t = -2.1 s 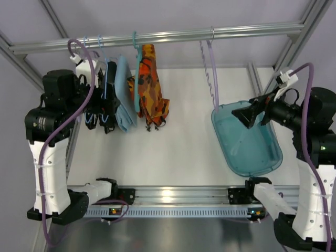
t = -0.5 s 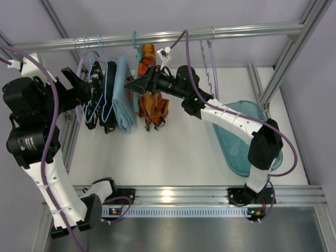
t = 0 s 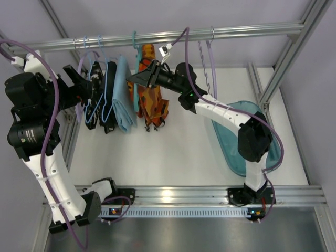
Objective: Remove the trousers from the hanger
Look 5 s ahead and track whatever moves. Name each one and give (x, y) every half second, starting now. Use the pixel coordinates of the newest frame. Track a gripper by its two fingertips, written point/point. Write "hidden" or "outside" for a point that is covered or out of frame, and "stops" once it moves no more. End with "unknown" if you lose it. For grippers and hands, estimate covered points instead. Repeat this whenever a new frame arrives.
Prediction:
orange camouflage trousers: (149, 90) (150, 86) (151, 70) (150, 66) (148, 65) (145, 65) (148, 70) (148, 88) (149, 94) (148, 86) (148, 88)
teal plastic hanger: (138, 72) (139, 69) (142, 59) (141, 55) (139, 54) (138, 54) (139, 57) (142, 71) (142, 71) (139, 67) (138, 69)
robot's left gripper: (67, 90)/(91, 83) (69, 90)/(92, 84) (71, 89)/(94, 83) (73, 90)/(95, 84) (74, 89)/(96, 83) (75, 88)/(97, 83) (75, 88)/(97, 82) (76, 88)/(97, 82) stops
robot's right gripper: (128, 77)/(130, 78) (129, 78)/(129, 78) (134, 78)/(134, 78) (135, 76)/(135, 76) (133, 77)/(133, 77) (132, 73)/(132, 73) (133, 75)/(134, 75) (134, 80)/(135, 78) (136, 86)/(137, 82) (137, 92)/(139, 89) (134, 85)/(135, 83)

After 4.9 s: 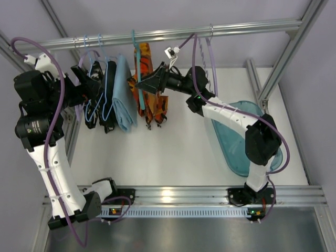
orange camouflage trousers: (148, 88) (148, 90) (148, 89) (147, 75) (143, 72) (141, 66) (141, 60) (139, 68) (142, 84) (161, 104) (170, 103)
teal plastic hanger: (139, 69) (138, 70) (139, 69) (136, 61) (134, 59) (132, 55) (132, 50) (130, 55) (136, 69) (158, 87) (166, 86)
robot's left gripper: (77, 89)/(99, 84) (78, 90)/(99, 84) (78, 90)/(99, 85) (79, 90)/(100, 84) (79, 90)/(100, 84) (80, 90)/(101, 84) (80, 90)/(101, 84) (80, 90)/(101, 84) (82, 86)/(103, 82) (108, 81)/(120, 81) (151, 82)/(158, 83)
robot's right gripper: (134, 85)/(136, 82) (130, 91)/(131, 89) (133, 89)/(133, 89) (132, 85)/(132, 85) (132, 85)/(132, 85) (130, 85)/(130, 85) (131, 82)/(131, 82) (130, 91)/(130, 91) (138, 103)/(138, 102) (157, 113)/(157, 112) (161, 112)/(161, 112)

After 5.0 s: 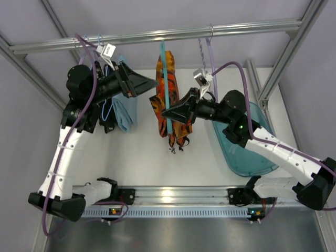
orange camouflage trousers: (170, 103) (169, 103) (172, 105) (175, 104) (176, 100) (176, 98) (176, 96) (181, 100) (183, 103) (214, 95) (269, 116)
teal plastic hanger: (166, 86) (166, 86) (170, 90) (172, 86) (172, 84) (172, 83) (172, 82) (169, 87) (161, 100) (159, 114) (159, 112)
robot's left gripper: (151, 82)/(158, 83) (175, 85)/(177, 85) (180, 87)/(180, 86) (182, 82)/(182, 81) (183, 79)/(183, 79) (182, 78)/(183, 78) (182, 78)/(182, 77) (178, 86)/(178, 86) (170, 107)/(171, 106) (168, 119)/(168, 119) (167, 121)/(168, 121)
robot's right gripper: (161, 112)/(161, 112) (161, 112)/(161, 112) (170, 116)/(176, 103) (180, 131)/(191, 114) (172, 123)/(185, 110) (179, 107)/(183, 104) (182, 104)/(182, 103) (185, 99)/(186, 99) (192, 89)/(193, 88) (225, 77)/(226, 76) (294, 100)/(295, 99)

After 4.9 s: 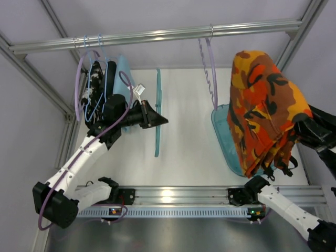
orange camouflage trousers: (264, 111) (300, 143) (252, 142) (246, 142) stops
teal plastic hanger: (159, 112) (159, 111) (159, 106) (159, 95) (160, 87) (163, 85) (164, 84) (163, 84) (158, 81) (150, 72) (146, 57)
robot's left gripper: (167, 120)/(168, 120) (168, 120)/(168, 120) (168, 117)/(168, 117) (168, 109)/(168, 109) (171, 92)/(171, 92) (173, 84)/(174, 84) (174, 83)/(174, 83) (174, 83)/(174, 82) (157, 87)/(164, 85) (135, 94)/(146, 99) (125, 93)/(136, 95)
robot's right gripper: (285, 95)/(286, 94) (321, 119)/(322, 119) (268, 118)/(269, 118) (238, 114)/(259, 109) (244, 103)/(269, 94) (205, 101)/(215, 92) (169, 108)/(174, 100) (158, 106)/(159, 104) (154, 106)/(154, 106) (148, 100)/(148, 100) (144, 88)/(144, 88)

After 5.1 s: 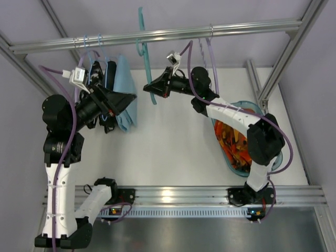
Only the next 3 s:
teal plastic hanger: (146, 55) (141, 47) (145, 45) (149, 53) (159, 63) (154, 68) (153, 69)
robot's left gripper: (124, 94)/(135, 95) (123, 95)/(134, 95) (121, 98)/(132, 97) (121, 98)/(132, 97) (119, 97)/(130, 96) (119, 95)/(132, 94) (115, 90)/(131, 94)
robot's right gripper: (144, 88)/(144, 88) (139, 80)/(139, 80) (141, 74)/(141, 74) (144, 78)/(144, 78) (150, 81)/(153, 81) (156, 85)/(165, 84) (181, 106)/(191, 92)

